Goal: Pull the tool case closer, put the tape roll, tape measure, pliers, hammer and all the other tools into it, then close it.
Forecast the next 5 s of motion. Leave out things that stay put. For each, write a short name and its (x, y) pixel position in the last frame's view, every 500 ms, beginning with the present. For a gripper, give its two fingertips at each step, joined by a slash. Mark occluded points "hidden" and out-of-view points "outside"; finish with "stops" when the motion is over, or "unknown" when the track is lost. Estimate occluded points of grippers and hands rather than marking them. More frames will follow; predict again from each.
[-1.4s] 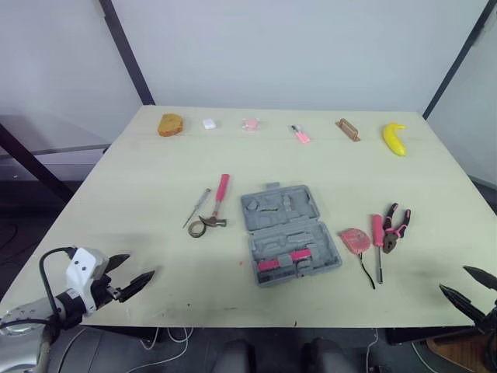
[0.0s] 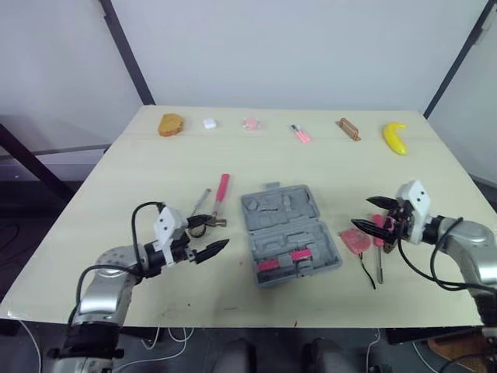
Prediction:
gray tool case: (289, 235) (287, 235) (286, 235) (284, 235) (281, 237) (278, 238) (276, 239) (280, 247) (287, 259) (292, 268) (291, 269)
left gripper: (213, 216)/(230, 239) (220, 223)/(231, 238) (228, 230)/(232, 237) (233, 235)/(233, 237) (236, 236)/(236, 237) (238, 236)/(238, 238) (239, 236)/(239, 238) (243, 242)/(243, 244) (249, 252)/(249, 253) (254, 260)/(254, 261) (253, 261)/(253, 263)
right gripper: (366, 199)/(350, 220) (348, 206)/(338, 220) (329, 213)/(326, 220) (316, 218)/(316, 220) (310, 219)/(310, 222) (306, 222)/(306, 224) (305, 225)/(305, 227) (311, 235)/(311, 238) (321, 251)/(321, 253) (328, 263)/(328, 266) (327, 264)/(327, 266)

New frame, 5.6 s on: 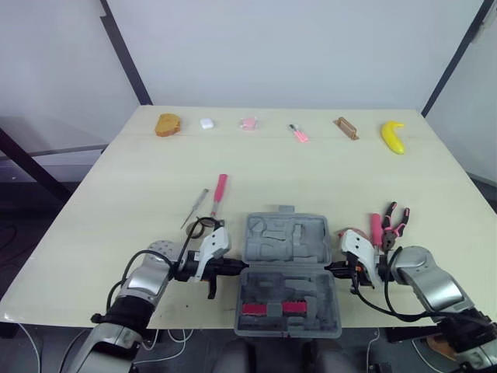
gray tool case: (287, 274) (290, 279) (290, 283) (290, 284) (290, 286) (291, 287) stops
left gripper: (249, 264)/(249, 267) (250, 271)/(250, 274) (249, 276)/(249, 278) (250, 277)/(250, 279) (250, 278)/(250, 280) (250, 279)/(250, 281) (251, 279)/(251, 281) (251, 279)/(251, 281) (252, 278)/(252, 281) (252, 279)/(252, 281) (233, 274)/(233, 276)
right gripper: (325, 267)/(325, 269) (325, 271)/(325, 274) (326, 275)/(326, 277) (327, 277)/(327, 279) (328, 279)/(328, 281) (328, 280)/(328, 282) (328, 281)/(328, 283) (328, 281)/(328, 283) (330, 281)/(330, 282) (333, 281)/(333, 282) (356, 273)/(356, 275)

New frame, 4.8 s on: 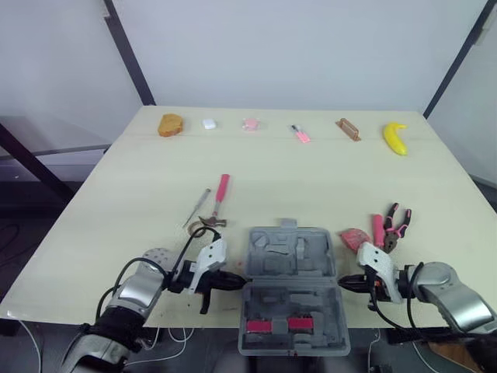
black tape roll: (197, 229) (197, 229) (197, 229) (197, 229) (197, 229) hidden hidden hidden hidden hidden (270, 221)
left gripper: (247, 281)/(247, 283) (211, 264)/(212, 266) (157, 259)/(173, 268) (135, 250)/(161, 265) (164, 234)/(179, 257) (188, 228)/(189, 256) (197, 229)/(192, 251) (198, 230)/(195, 242) (206, 227)/(204, 232) (230, 220)/(229, 225) (273, 226)/(274, 232)
right gripper: (338, 281)/(338, 283) (383, 262)/(382, 264) (452, 271)/(436, 282) (476, 274)/(450, 291) (417, 246)/(402, 274) (375, 231)/(370, 272) (364, 233)/(362, 279) (360, 235)/(359, 282) (359, 238)/(359, 285) (365, 241)/(365, 286) (377, 238)/(376, 281)

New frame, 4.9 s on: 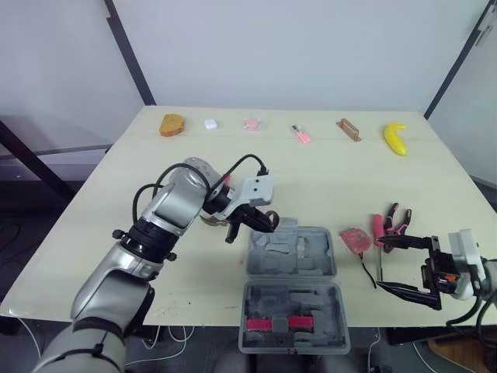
black tape roll: (271, 220) (267, 225) (263, 229) (262, 231) stops
left gripper: (273, 225)/(274, 232) (270, 229)/(271, 235) (267, 233)/(268, 239) (266, 235)/(267, 241) (266, 236)/(267, 243) (266, 237)/(267, 243) (266, 230)/(268, 252) (264, 223)/(267, 246) (260, 213)/(263, 233) (263, 217)/(265, 231) (266, 224)/(267, 234)
right gripper: (376, 239)/(375, 282) (382, 235)/(382, 276) (389, 230)/(389, 270) (387, 231)/(386, 271) (384, 234)/(381, 275) (383, 238)/(380, 279) (381, 240)/(378, 279) (375, 239)/(369, 278) (361, 237)/(352, 276) (356, 239)/(346, 276) (353, 239)/(342, 275)

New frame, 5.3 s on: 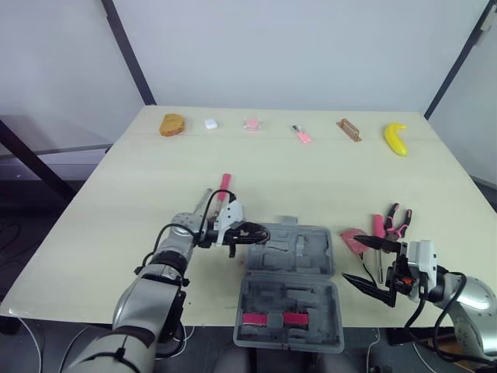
pink tape measure: (356, 241) (356, 241) (356, 241) (356, 241) (356, 241) (356, 241) (356, 241) (355, 245) (354, 254) (353, 263) (352, 270)
left gripper: (265, 228)/(267, 238) (265, 228)/(267, 239) (223, 223)/(231, 234) (161, 245)/(180, 259) (156, 251)/(179, 269) (203, 224)/(218, 252) (247, 217)/(250, 256) (260, 224)/(256, 268) (258, 228)/(252, 274) (256, 232)/(248, 280) (253, 234)/(244, 283)
right gripper: (353, 237)/(341, 273) (353, 237)/(341, 273) (407, 235)/(386, 259) (465, 272)/(437, 285) (482, 283)/(451, 295) (435, 256)/(405, 272) (384, 249)/(356, 263) (371, 261)/(346, 271) (365, 272)/(348, 279) (359, 283)/(350, 287) (358, 285)/(353, 293)

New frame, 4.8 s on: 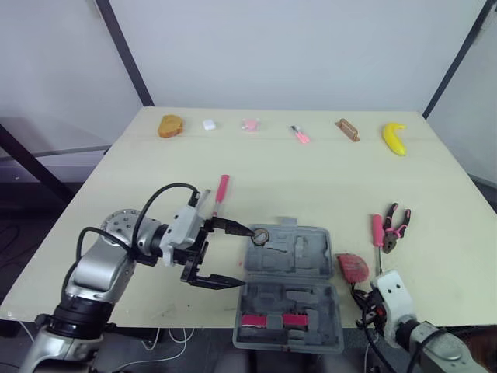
pink tape measure: (353, 268) (352, 274) (352, 280) (352, 282) (352, 282) (352, 282) (361, 273) (353, 251) (331, 238) (315, 244) (313, 242)
left gripper: (256, 235)/(246, 284) (249, 234)/(240, 282) (242, 233)/(235, 280) (239, 232)/(232, 279) (237, 231)/(231, 280) (237, 230)/(231, 279) (237, 230)/(230, 278) (236, 227)/(231, 275) (234, 224)/(233, 270) stops
right gripper: (355, 289)/(351, 291) (362, 279)/(357, 296) (370, 268)/(363, 300) (365, 264)/(362, 302) (352, 265)/(357, 302) (347, 266)/(353, 299) (357, 258)/(361, 289) (351, 239)/(352, 266) (331, 228)/(328, 253) (315, 235)/(311, 259) (317, 232)/(313, 257)

